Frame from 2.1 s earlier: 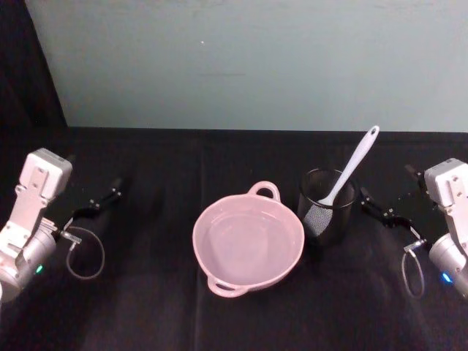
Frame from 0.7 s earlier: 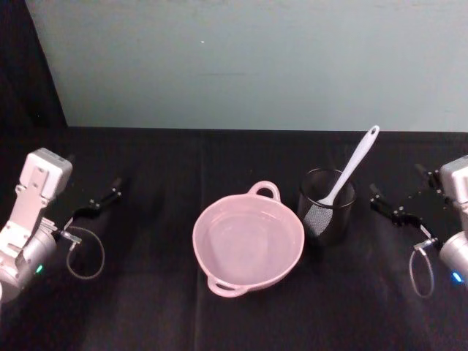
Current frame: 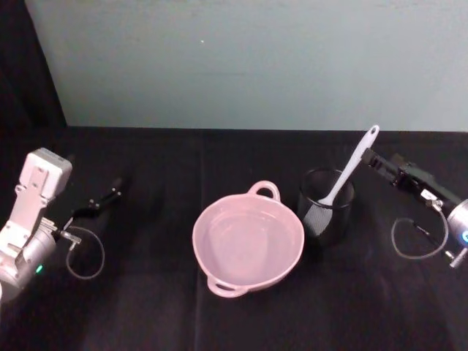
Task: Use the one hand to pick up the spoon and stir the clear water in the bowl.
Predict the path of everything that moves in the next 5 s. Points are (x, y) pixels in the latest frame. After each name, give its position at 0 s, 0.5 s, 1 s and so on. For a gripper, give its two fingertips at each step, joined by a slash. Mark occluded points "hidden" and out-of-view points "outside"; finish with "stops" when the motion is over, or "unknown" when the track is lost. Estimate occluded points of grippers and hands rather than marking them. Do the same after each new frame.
white silicone spatula: (340, 184) (340, 184) (340, 184) (339, 179) (339, 154) (337, 129) (337, 130) (337, 131) (324, 131) (292, 130) (241, 177)
robot's right gripper: (364, 156)/(391, 160) (343, 144)/(362, 152) (348, 144)/(359, 149) (354, 147)/(358, 147) (343, 119)/(348, 117) (337, 93)/(342, 90) (337, 94)/(343, 91) (338, 94)/(343, 91) (338, 94)/(343, 91) (288, 94)/(293, 91) (237, 141)/(242, 137)

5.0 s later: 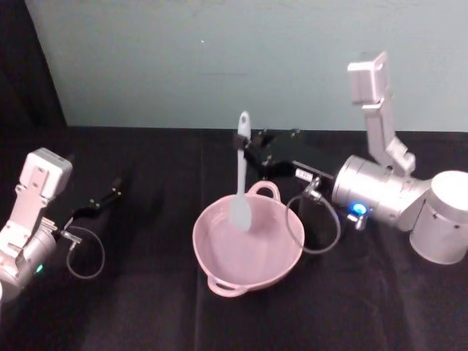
white silicone spatula: (241, 177) (224, 197) (246, 180) (259, 186) (241, 201) (235, 197) (265, 180) (250, 195) (255, 192) (261, 188) (266, 184)
robot's right gripper: (237, 141)/(242, 137) (218, 166)/(222, 162) (239, 146)/(243, 143) (263, 154)/(267, 150) (230, 177)/(234, 173) (221, 161)/(225, 158) (262, 146)/(266, 143) (241, 166)/(245, 162) (214, 166)/(219, 162) (247, 143)/(252, 141) (260, 153)/(265, 150)

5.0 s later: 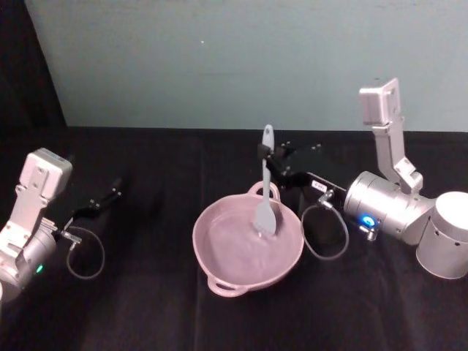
white silicone spatula: (266, 184) (254, 183) (242, 182) (234, 187) (227, 195) (223, 196) (244, 181) (260, 182) (234, 198) (232, 187) (260, 174)
robot's right gripper: (260, 153)/(265, 150) (223, 168)/(227, 164) (230, 150)/(234, 147) (260, 141)/(264, 139) (236, 163)/(241, 159) (213, 164)/(217, 160) (246, 144)/(250, 142) (255, 150)/(260, 146) (216, 172)/(221, 168) (226, 151)/(230, 148) (258, 138)/(262, 136)

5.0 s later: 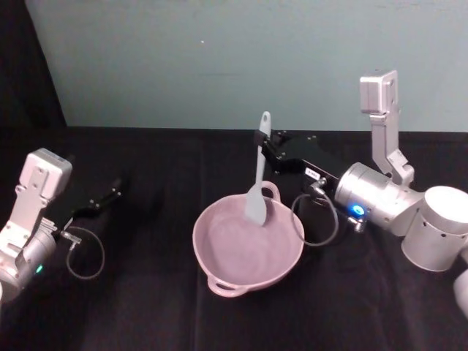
white silicone spatula: (260, 174) (247, 196) (229, 197) (240, 183) (254, 185) (230, 203) (238, 199) (246, 195) (256, 188) (273, 166) (289, 145)
robot's right gripper: (258, 138)/(262, 136) (237, 167)/(241, 163) (209, 170)/(213, 166) (239, 146)/(244, 143) (246, 155)/(251, 151) (210, 176)/(214, 171) (216, 158)/(220, 155) (255, 141)/(259, 137) (236, 168)/(241, 164) (216, 162)/(221, 158) (256, 109)/(261, 106)

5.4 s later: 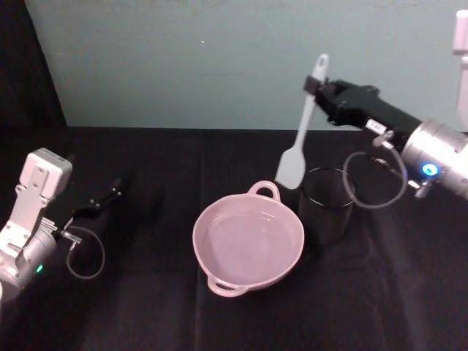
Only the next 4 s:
white silicone spatula: (303, 127) (335, 130) (334, 155) (327, 176) (329, 178) (335, 181) stops
robot's right gripper: (308, 86)/(313, 84) (354, 85)/(359, 83) (338, 122)/(343, 120) (331, 141)/(335, 140) (334, 141)/(344, 139) (336, 151)/(360, 148) (346, 159)/(380, 153) (381, 154)/(423, 145) (377, 179)/(419, 171)

